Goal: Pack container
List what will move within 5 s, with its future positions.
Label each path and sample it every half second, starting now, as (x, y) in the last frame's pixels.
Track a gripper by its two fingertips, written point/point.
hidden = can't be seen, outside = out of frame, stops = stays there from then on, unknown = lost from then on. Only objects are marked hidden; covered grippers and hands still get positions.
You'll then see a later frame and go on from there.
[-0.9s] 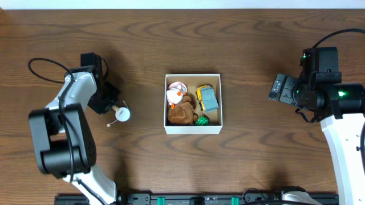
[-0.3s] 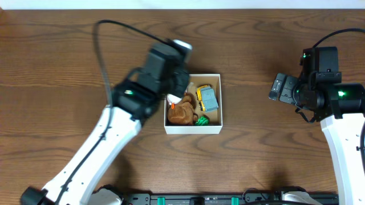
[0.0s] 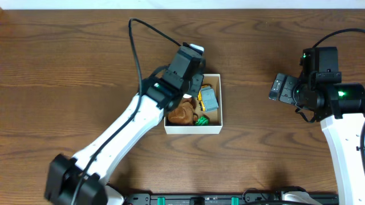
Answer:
small white toy rattle drum: (187, 92) (193, 97) stops
robot's left gripper: (195, 72)/(197, 72) (193, 79)/(195, 79) (181, 82)/(206, 78) (132, 59)/(164, 54) (80, 57)/(111, 47) (84, 79)/(115, 71) (98, 107)/(128, 102) (103, 108)/(131, 104) stops
robot's right gripper: (276, 87)/(307, 97) (276, 87)/(307, 97) (276, 87)/(307, 97) (267, 76)/(301, 79) (264, 53)/(299, 55) (279, 79)/(313, 89) (277, 122)/(307, 134) (276, 126)/(305, 137) (276, 126)/(305, 137) (275, 123)/(306, 128) (264, 115)/(295, 113)

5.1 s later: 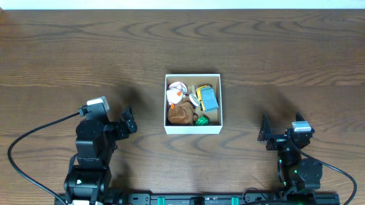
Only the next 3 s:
robot's left gripper: (103, 108)/(132, 104) (103, 108)/(132, 104) (103, 108)/(132, 104) (99, 118)/(129, 115) (99, 112)/(130, 114) (92, 114)/(124, 114) (93, 114)/(124, 113)

